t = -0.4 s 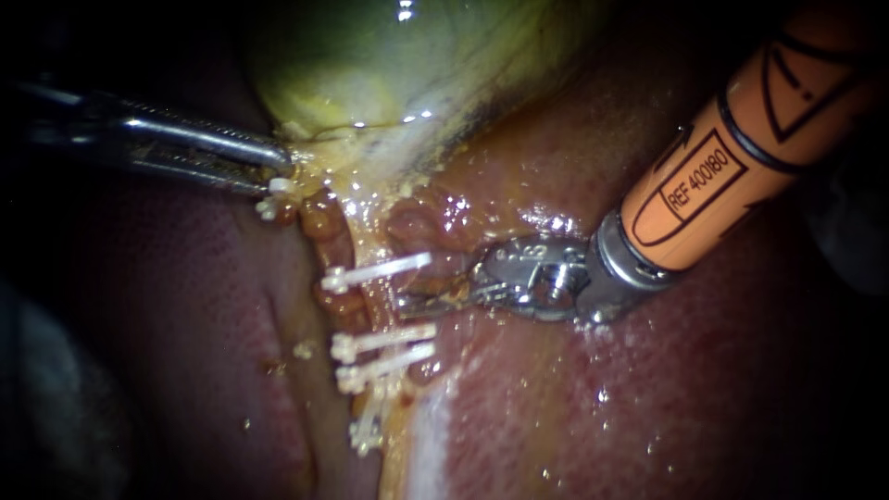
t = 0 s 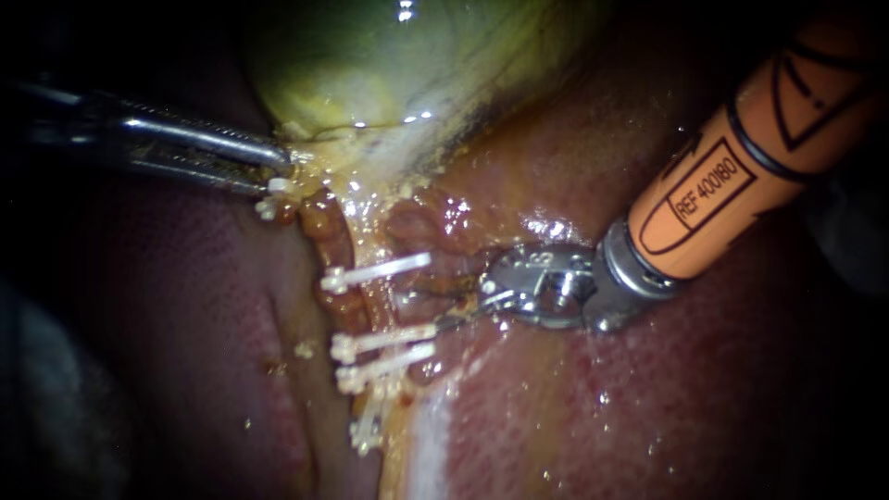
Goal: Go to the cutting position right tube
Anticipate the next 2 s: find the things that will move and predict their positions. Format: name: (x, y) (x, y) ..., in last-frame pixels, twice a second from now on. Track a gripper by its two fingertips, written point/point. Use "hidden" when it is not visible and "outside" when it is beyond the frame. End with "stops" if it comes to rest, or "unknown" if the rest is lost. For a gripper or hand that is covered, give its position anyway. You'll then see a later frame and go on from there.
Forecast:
right gripper: (410, 287)/(415, 333) (429, 250)/(420, 311) (406, 269)/(392, 325) (341, 296)/(330, 358) (283, 287)/(282, 351)

